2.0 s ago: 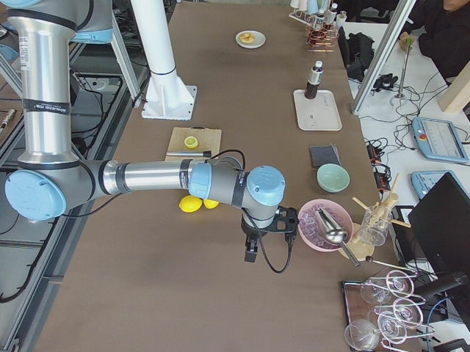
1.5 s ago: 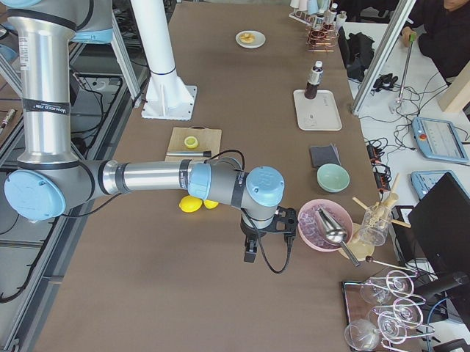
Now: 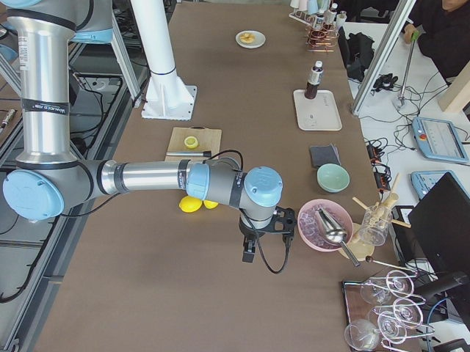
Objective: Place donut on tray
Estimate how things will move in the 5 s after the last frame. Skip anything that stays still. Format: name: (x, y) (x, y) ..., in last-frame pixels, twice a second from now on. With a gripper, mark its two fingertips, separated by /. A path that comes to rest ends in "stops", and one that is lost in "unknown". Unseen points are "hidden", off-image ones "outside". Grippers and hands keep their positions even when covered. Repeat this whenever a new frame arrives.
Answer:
robot's left gripper: outside outside outside outside outside outside outside/(262, 3) (257, 10)/(256, 16) (255, 20)/(253, 25) (256, 26)/(253, 30) (258, 30)/(256, 33)

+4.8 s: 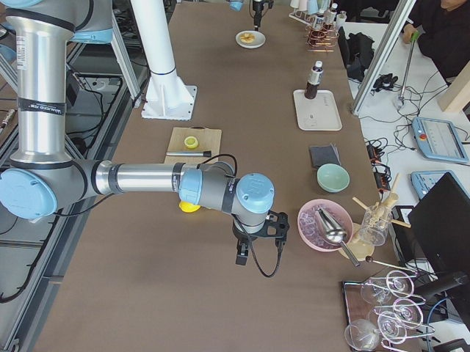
white plate: (250, 39) (250, 39) (252, 39) (254, 40) (256, 40) (261, 38) (263, 42) (265, 46) (259, 59) (251, 74) (253, 77)
golden donut: (248, 38) (248, 38) (249, 39) (252, 41) (256, 42) (261, 41) (264, 45) (266, 49) (261, 62) (255, 77) (258, 81)
robot's left gripper: (257, 27)/(255, 31) (258, 31)/(256, 34) (258, 32)/(256, 35) (257, 33)/(255, 36) (257, 35)/(257, 35) (262, 32)/(261, 32) (268, 24)/(268, 24) (264, 34)/(264, 34) (256, 49)/(257, 49) (247, 64)/(248, 64) (248, 69)/(248, 70)
robot's right gripper: (245, 230)/(241, 257) (245, 230)/(241, 258) (244, 231)/(240, 258) (244, 231)/(240, 258) (245, 230)/(242, 258) (247, 227)/(244, 254) (255, 219)/(253, 246) (263, 201)/(263, 227) (286, 155)/(287, 179) (289, 126)/(291, 147) (283, 102)/(281, 120)

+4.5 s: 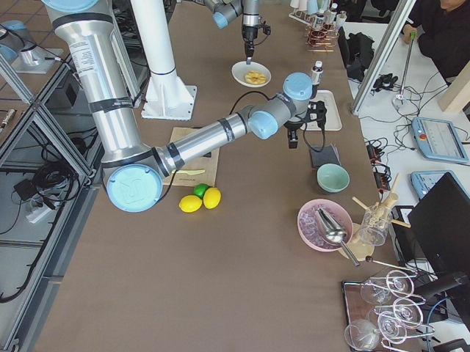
white plate: (251, 74) (253, 77) (256, 80) (258, 84) (258, 87) (258, 88) (259, 89) (259, 89) (262, 89) (264, 88) (271, 87)
golden donut: (255, 77) (258, 81) hidden hidden (265, 92) (266, 92) (266, 92) (267, 92) (269, 91) (272, 90) (278, 89)
robot's left gripper: (248, 64)/(248, 64) (247, 69)/(248, 70) (252, 71)/(252, 71) (251, 75)/(252, 76) (252, 76)/(252, 76) (251, 77)/(251, 77) (250, 77)/(251, 77) (250, 77)/(250, 77) (249, 75)/(252, 78) (248, 72)/(253, 76) (256, 63)/(262, 67)
robot's right gripper: (289, 127)/(291, 148) (283, 102)/(281, 121) (270, 91)/(265, 108) (264, 92)/(258, 108) (260, 91)/(254, 106) (258, 96)/(254, 104) (257, 97)/(255, 102) (255, 99)/(254, 100) (256, 98)/(256, 98) (258, 98)/(257, 99) (255, 102)/(255, 102)

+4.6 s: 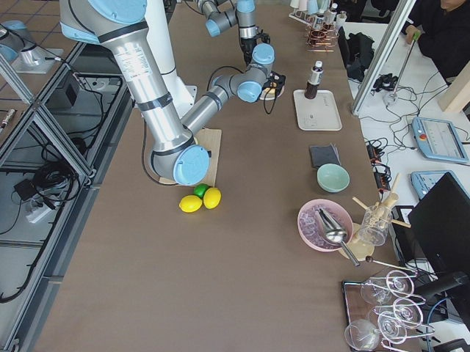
white plate: (265, 87) (273, 87) (281, 86) (291, 87) (306, 92) (313, 100) (319, 107) (319, 109) stops
golden donut: (272, 89) (280, 88) (287, 87) (298, 88) (312, 92) (320, 100) (325, 107) (325, 109) stops
metal rod with green handle: (404, 69) (410, 70) (416, 71) (419, 71) (418, 71) (414, 71) (410, 70) (408, 70) stops
robot's left gripper: (249, 71)/(254, 75) (258, 60)/(264, 64) (259, 53)/(266, 56) (261, 46)/(268, 49) (269, 32)/(273, 37) (280, 11)/(280, 19) outside/(278, 4) outside outside stops
robot's right gripper: (257, 99)/(257, 100) (255, 102)/(255, 103) (265, 99)/(264, 100) (278, 101)/(278, 101) (297, 105)/(296, 106) (309, 107)/(309, 108) (308, 117)/(307, 117) (305, 121)/(305, 122) (307, 118)/(307, 118) (310, 120)/(310, 121) (313, 117)/(310, 122)

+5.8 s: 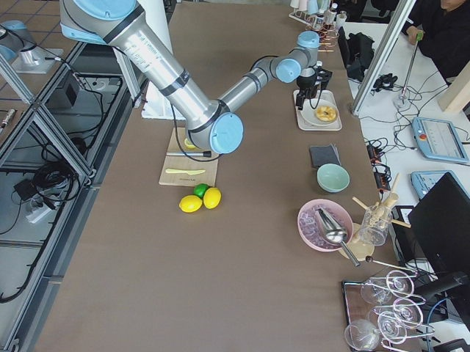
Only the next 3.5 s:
robot's right gripper: (307, 96)/(300, 109) (297, 118)/(294, 133) (285, 166)/(288, 183) (270, 215)/(279, 237) (255, 235)/(261, 261) (241, 241)/(245, 269) stops

